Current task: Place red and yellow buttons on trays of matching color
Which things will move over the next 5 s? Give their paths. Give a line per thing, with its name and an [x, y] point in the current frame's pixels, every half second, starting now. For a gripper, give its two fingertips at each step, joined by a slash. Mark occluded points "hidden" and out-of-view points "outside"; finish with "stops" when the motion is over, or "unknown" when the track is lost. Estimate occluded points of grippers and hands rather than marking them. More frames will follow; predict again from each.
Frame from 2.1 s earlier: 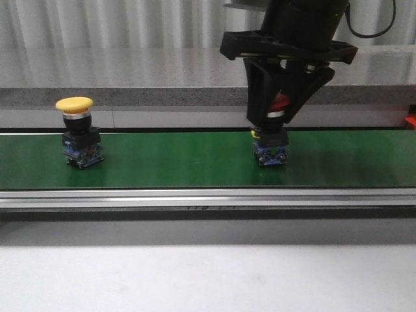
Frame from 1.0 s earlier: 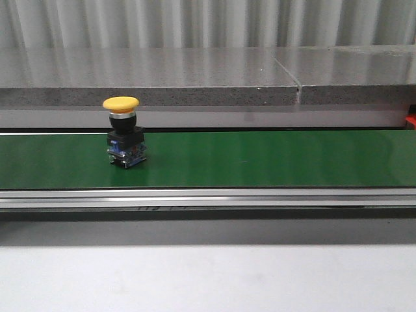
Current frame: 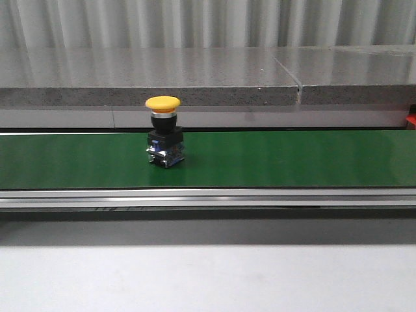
yellow push button: [165, 133] [186, 133] [205, 133] [224, 132] [245, 132] [266, 132] [286, 131] [305, 131] [321, 131] [383, 72] hidden
robot's right gripper: outside outside outside outside outside outside [396, 59]/outside [337, 108]/[369, 106] [313, 121]/[334, 119] [362, 56]/[389, 59] outside

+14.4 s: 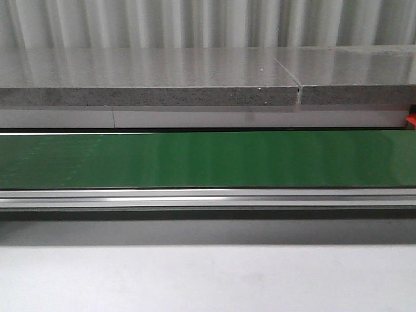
red push button: hidden hidden hidden hidden [1, 146] [8, 143] [22, 140] [41, 140] [63, 140] [85, 140] [106, 140]

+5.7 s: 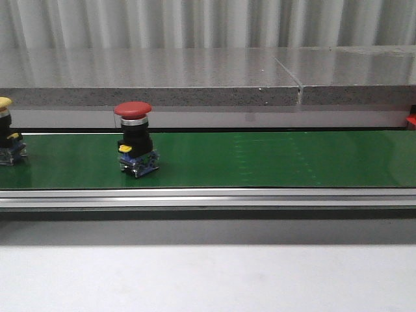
red push button: [136, 139] [155, 139] [176, 139] [197, 138] [216, 138] [226, 137] [267, 86] [358, 49] hidden hidden hidden
yellow push button: [4, 132] [18, 131] [37, 131] [55, 131] [73, 131] [92, 131] [112, 130] [132, 130] [152, 130] [173, 130] [192, 130]
robot's right gripper: outside outside [359, 50]/[404, 45] [262, 95]/[299, 87] [224, 129]/[256, 118] [219, 119]/[241, 113] [242, 64]/[268, 63] [348, 32]/[376, 33] outside outside outside

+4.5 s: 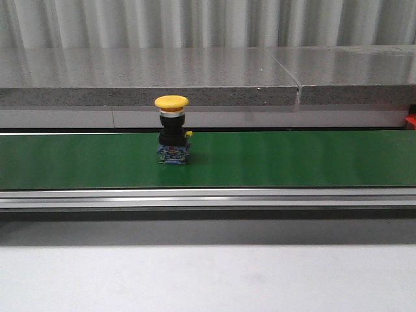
yellow push button: [173, 130] [192, 130] [212, 129] [233, 129] [252, 129] [270, 129] [289, 129] [321, 110] [356, 87] [391, 64] hidden
robot's right gripper: outside outside outside outside outside outside outside [318, 82]/[357, 83] [316, 115]/[339, 115] [387, 49]/[415, 53] outside

